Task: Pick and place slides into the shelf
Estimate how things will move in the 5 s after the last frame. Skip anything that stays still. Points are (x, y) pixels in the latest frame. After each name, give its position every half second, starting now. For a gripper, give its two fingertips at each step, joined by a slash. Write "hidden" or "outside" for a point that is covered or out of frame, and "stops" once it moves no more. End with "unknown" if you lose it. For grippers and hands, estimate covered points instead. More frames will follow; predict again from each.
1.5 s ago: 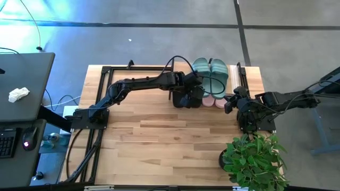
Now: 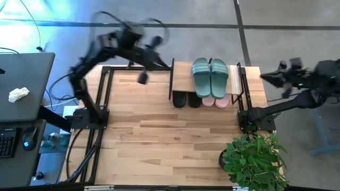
robot's left gripper: (171, 70)/(170, 70) (105, 43)/(105, 43) (75, 64)/(75, 64) (83, 79)/(83, 80) (106, 83)/(106, 83) (119, 84)/(119, 84) (125, 87)/(125, 87) (129, 90)/(129, 90) stops
robot's right gripper: (256, 78)/(256, 78) (328, 50)/(328, 50) (309, 66)/(309, 66) (282, 80)/(282, 80) (258, 88)/(258, 88) (243, 91)/(243, 91) (236, 93)/(236, 93) (228, 103)/(228, 103) (218, 104)/(218, 104) (214, 105)/(214, 105) (213, 106)/(213, 106)

